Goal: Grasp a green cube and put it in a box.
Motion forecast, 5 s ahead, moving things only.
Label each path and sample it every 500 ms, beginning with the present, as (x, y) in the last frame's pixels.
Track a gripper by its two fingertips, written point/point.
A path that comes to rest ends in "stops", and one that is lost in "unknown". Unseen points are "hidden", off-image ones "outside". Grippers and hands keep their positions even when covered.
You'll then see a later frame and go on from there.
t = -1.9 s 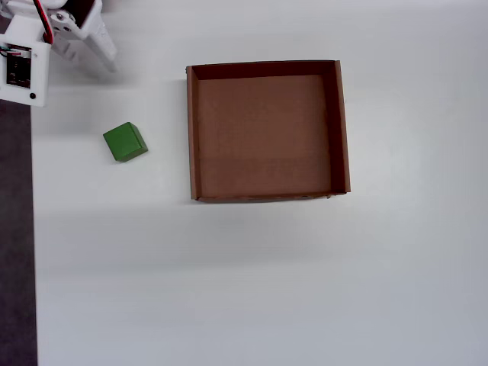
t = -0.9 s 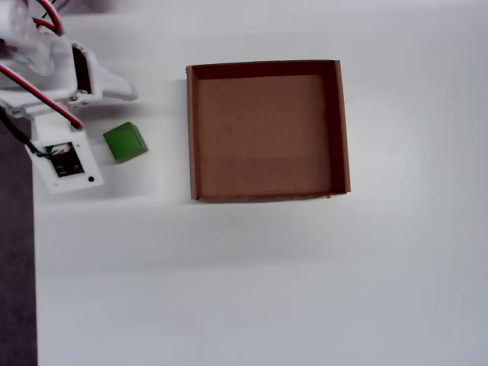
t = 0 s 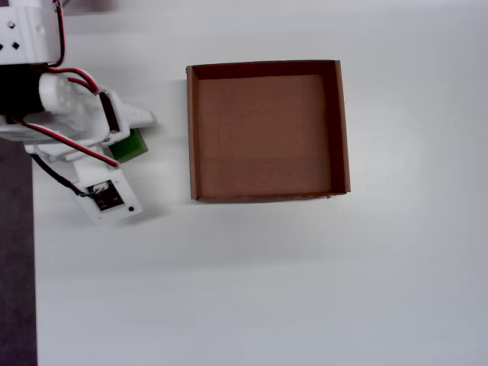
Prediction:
green cube: (125, 142) (125, 142) (124, 142) (122, 142) (121, 142) hidden hidden (196, 101) hidden hidden hidden
white robot gripper: (156, 120)/(101, 147) (157, 124)/(104, 149) (149, 128)/(105, 149) (141, 132)/(106, 149) (139, 129)/(110, 142) (159, 97)/(128, 112) (187, 84)/(156, 99) (221, 94)/(192, 110) (240, 95)/(212, 113) (246, 97)/(219, 115) (252, 98)/(226, 117)

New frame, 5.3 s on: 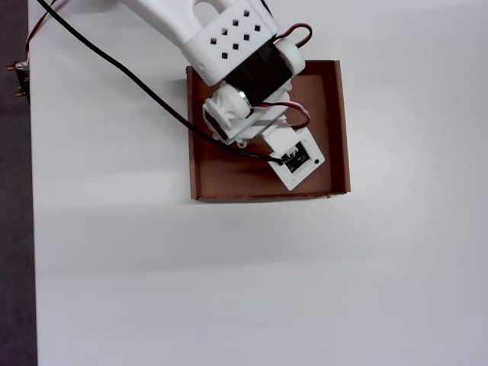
white robot gripper: (256, 99)/(230, 118) (245, 84)/(207, 113) (179, 67)/(135, 84) (118, 64)/(78, 57) (117, 77)/(84, 66) (119, 80)/(87, 69) stops

